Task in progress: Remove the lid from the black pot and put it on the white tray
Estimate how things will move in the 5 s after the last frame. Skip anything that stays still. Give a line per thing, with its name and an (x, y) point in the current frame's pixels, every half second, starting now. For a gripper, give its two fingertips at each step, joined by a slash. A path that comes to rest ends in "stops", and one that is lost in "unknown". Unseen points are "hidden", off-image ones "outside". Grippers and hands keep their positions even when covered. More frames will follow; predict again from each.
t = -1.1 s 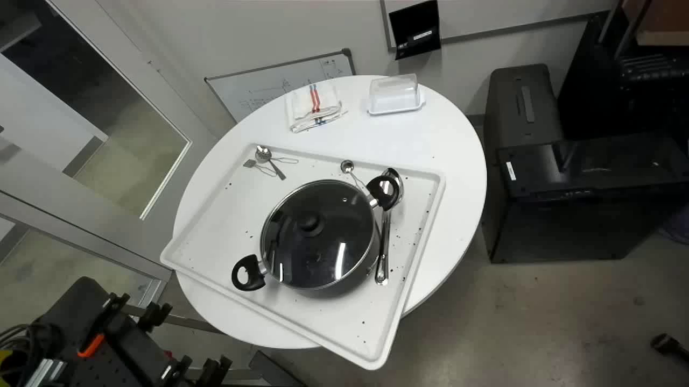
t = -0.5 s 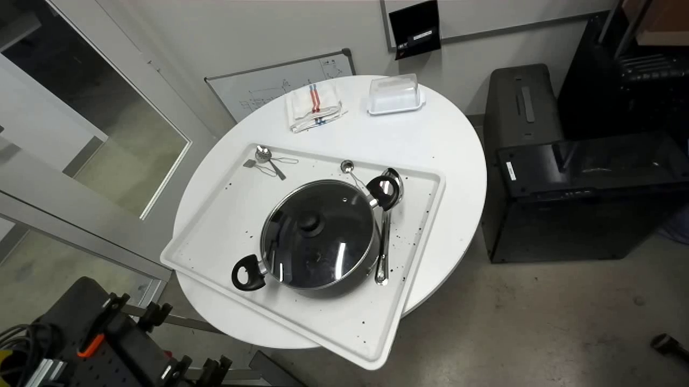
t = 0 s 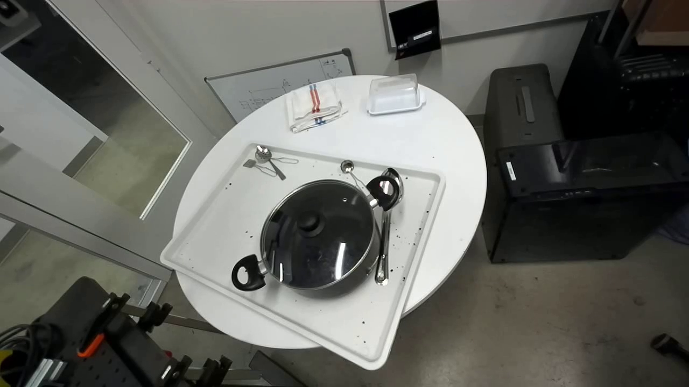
gripper: (22, 22)/outside (142, 84)/(117, 67) (216, 146)/(194, 120) (261, 192)/(244, 162) (285, 223)/(271, 190) (301, 236)/(288, 204) (312, 235)/(298, 205) (316, 232)/(301, 205) (317, 235)/(303, 207) (317, 232)/(308, 215) (317, 230)/(309, 216)

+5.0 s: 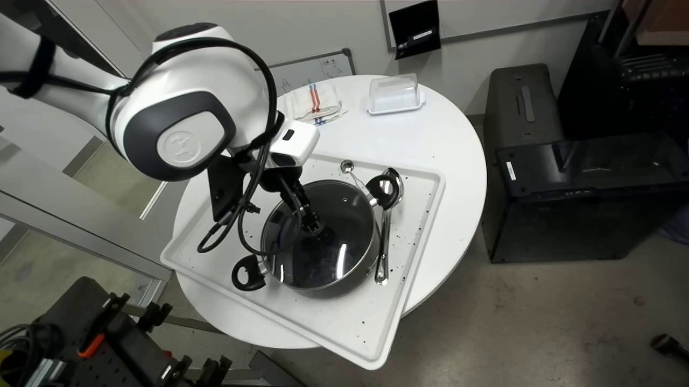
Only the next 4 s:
glass lid with black knob: (319, 233) (313, 228) (292, 212) (261, 204) (237, 203) (220, 205) (228, 213) (245, 222) (254, 225)
gripper: (317, 230)/(309, 216) (311, 223)/(303, 209) (290, 206)/(281, 193) (258, 192)/(247, 186) (232, 190)/(220, 189) (217, 191)/(204, 192) (227, 202)/(214, 202) (246, 213)/(233, 213) (255, 214)/(242, 214)

